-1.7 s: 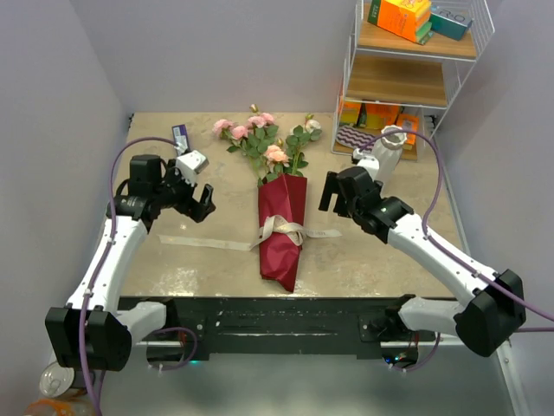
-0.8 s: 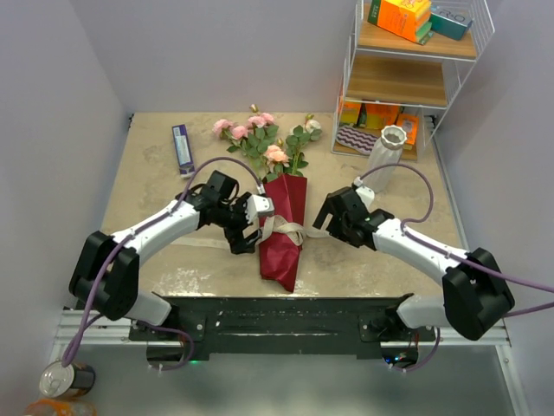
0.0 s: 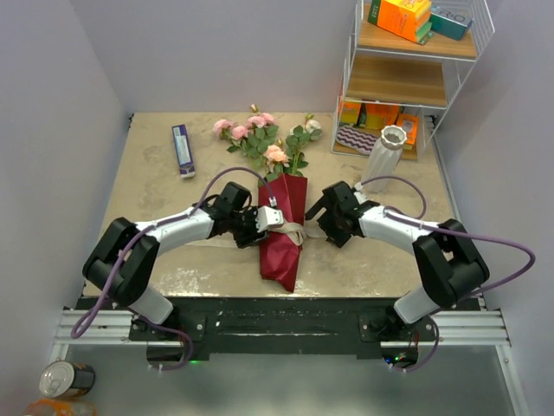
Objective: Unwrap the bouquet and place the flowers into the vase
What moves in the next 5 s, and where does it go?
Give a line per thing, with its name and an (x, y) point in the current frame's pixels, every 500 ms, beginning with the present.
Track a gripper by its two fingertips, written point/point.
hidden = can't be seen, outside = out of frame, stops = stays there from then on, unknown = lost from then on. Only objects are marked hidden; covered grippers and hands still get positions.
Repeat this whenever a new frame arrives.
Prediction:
cream ribbon: (264, 233) (264, 232) (264, 231) (263, 230) (260, 229) (254, 227) (249, 226) stops
dark red wrapping paper: (281, 229) (281, 229) (281, 229) (281, 229) (278, 229) (272, 229) stops
robot's left gripper: (255, 231)/(257, 243) (256, 231)/(256, 236) (255, 230)/(255, 230) (258, 220)/(258, 220) (260, 219)/(260, 219) (258, 214)/(258, 214) (254, 214)/(254, 214) (238, 211)/(238, 211) (233, 213)/(233, 213) stops
robot's right gripper: (308, 219)/(327, 238) (307, 224)/(314, 233) (324, 227)/(324, 227) (315, 238)/(327, 240) (312, 239)/(326, 239) (300, 227)/(313, 223) (294, 222)/(294, 222) (310, 213)/(311, 213) (271, 215)/(281, 212) (265, 221)/(274, 218) (269, 225)/(277, 221)

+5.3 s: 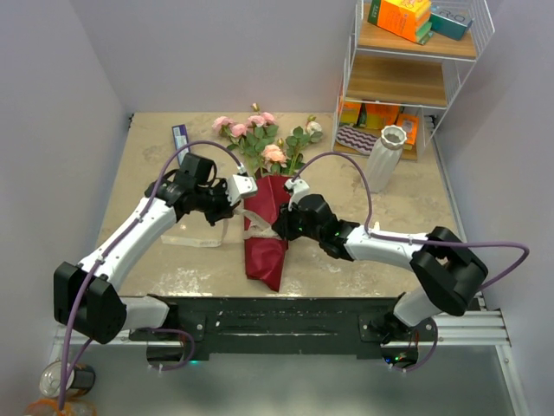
robot's left gripper: (232, 215)/(232, 215) (232, 214)/(232, 214) (231, 215)/(231, 215) (230, 217)/(230, 217) (229, 218)/(229, 218) (229, 218)/(229, 218) (229, 218)/(229, 218) (229, 218)/(229, 218) (229, 218)/(229, 218) (182, 182)/(182, 182) (92, 209)/(92, 209)
robot's right gripper: (272, 226)/(275, 225) (282, 214)/(282, 214) (282, 231)/(295, 229) (274, 226)/(286, 226) (268, 222)/(279, 223) (266, 219)/(274, 221) (268, 218)/(269, 218) (265, 217)/(271, 219) (274, 208)/(274, 208) (328, 178)/(328, 178) (383, 190)/(383, 190)

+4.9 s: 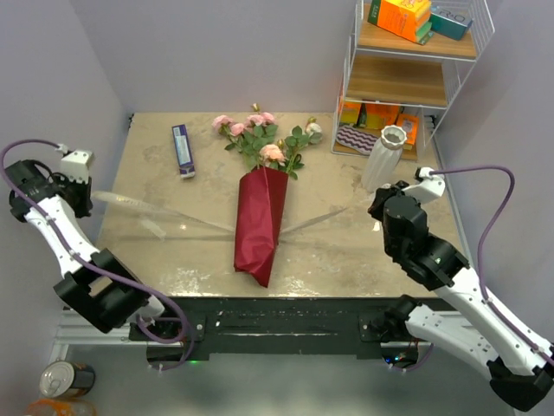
cream ribbon: (234, 229) (241, 238) (250, 236) stops
dark red wrapping paper: (260, 224) (262, 229) (262, 229) (262, 229) (262, 229) (266, 225) (272, 221) (269, 217) (280, 234) (282, 243) (287, 247)
robot's left gripper: (92, 204)/(92, 204) (93, 208)/(122, 219) (167, 178)/(184, 198) (175, 180)/(192, 194) (167, 178)/(185, 191) (157, 176)/(175, 189) (158, 180)/(175, 194) (158, 181)/(175, 195) (159, 182)/(176, 196) (154, 168)/(172, 185) (155, 167)/(173, 185)
robot's right gripper: (380, 189)/(380, 189) (378, 194)/(397, 203) (307, 199)/(341, 194) (251, 273)/(267, 244) (242, 287)/(248, 258) (245, 276)/(248, 259) (248, 251)/(248, 251) (253, 251)/(277, 237) (244, 234)/(275, 219) (257, 200)/(290, 191) (265, 197)/(292, 193)

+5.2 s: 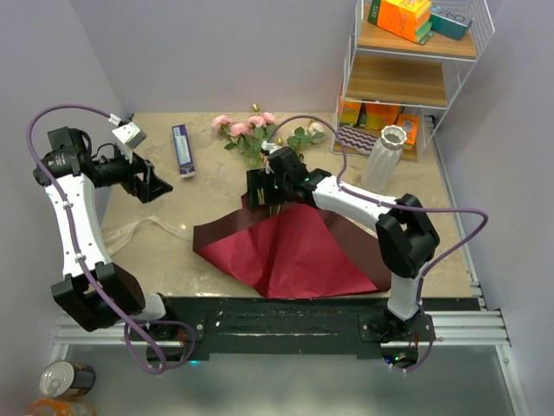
dark red wrapping paper: (290, 249) (289, 247) (281, 246) (268, 247) (268, 247) (268, 247) (265, 247) (261, 250) (270, 255) (274, 265) (276, 281)
robot's left gripper: (154, 167)/(172, 186) (153, 166)/(172, 184) (158, 167)/(176, 187) (158, 169)/(176, 188) (158, 169)/(176, 188) (157, 169)/(176, 189) (157, 168)/(176, 188) (157, 168)/(176, 188) (159, 163)/(178, 183) (159, 164)/(179, 183) (163, 176)/(182, 194)
robot's right gripper: (247, 203)/(271, 199) (233, 196)/(255, 191) (287, 196)/(309, 194) (282, 207)/(294, 204) (282, 214)/(297, 212) (283, 217)/(283, 217) (276, 209)/(276, 209) (288, 256)/(289, 255) (309, 281)/(311, 266) (290, 209)/(297, 187) (281, 177)/(301, 173)

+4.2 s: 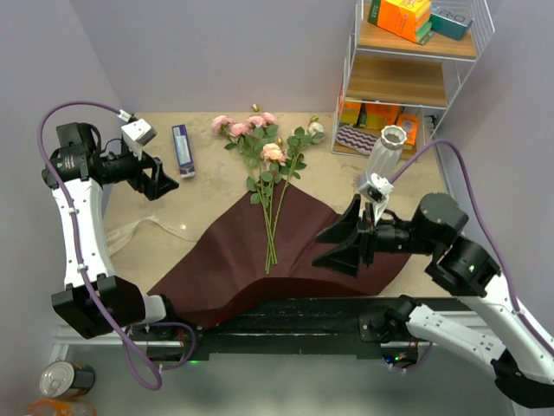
dark red wrapping paper: (274, 257) (275, 272) (277, 288) stops
white rose stem: (292, 172) (292, 172) (292, 172) (292, 172) (292, 172) (298, 162) (346, 71) (416, 43) (449, 45) (452, 46) (441, 55)
robot's left gripper: (159, 163)/(179, 183) (160, 168)/(180, 187) (162, 177)/(182, 195) (160, 178)/(180, 197) stops
robot's right gripper: (311, 257)/(313, 237) (273, 158)/(292, 148) (285, 179)/(298, 176) (283, 186)/(297, 184) (286, 182)/(287, 182) (295, 175)/(295, 175) (343, 86)/(343, 86) (415, 42)/(415, 42) (459, 34)/(459, 34) (458, 37)/(458, 37) (431, 68)/(434, 70)

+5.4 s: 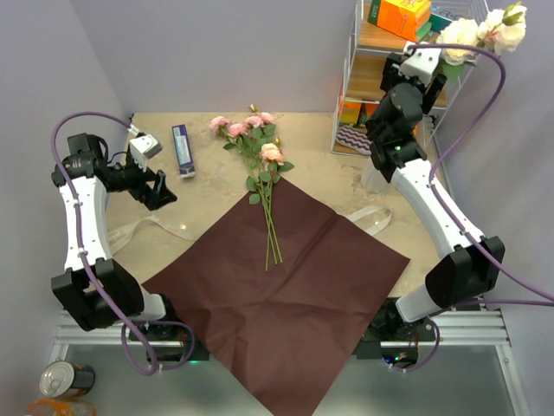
white rose stem: (452, 62) (423, 65) (394, 67) (389, 68) stops
robot's left gripper: (158, 178)/(176, 196) (156, 177)/(175, 198) (154, 176)/(174, 197) (153, 175)/(173, 195) (152, 181)/(173, 201) (152, 184)/(173, 204) (152, 184)/(173, 204) (153, 186)/(174, 206) stops
robot's right gripper: (408, 66)/(436, 78) (371, 97)/(402, 102) (314, 118)/(339, 115) (272, 186)/(282, 181) (260, 181)/(265, 179) (261, 182)/(269, 179) (261, 181)/(268, 179) (251, 175)/(259, 172) (256, 186)/(262, 185) (257, 175)/(262, 174) (258, 175)/(264, 174)

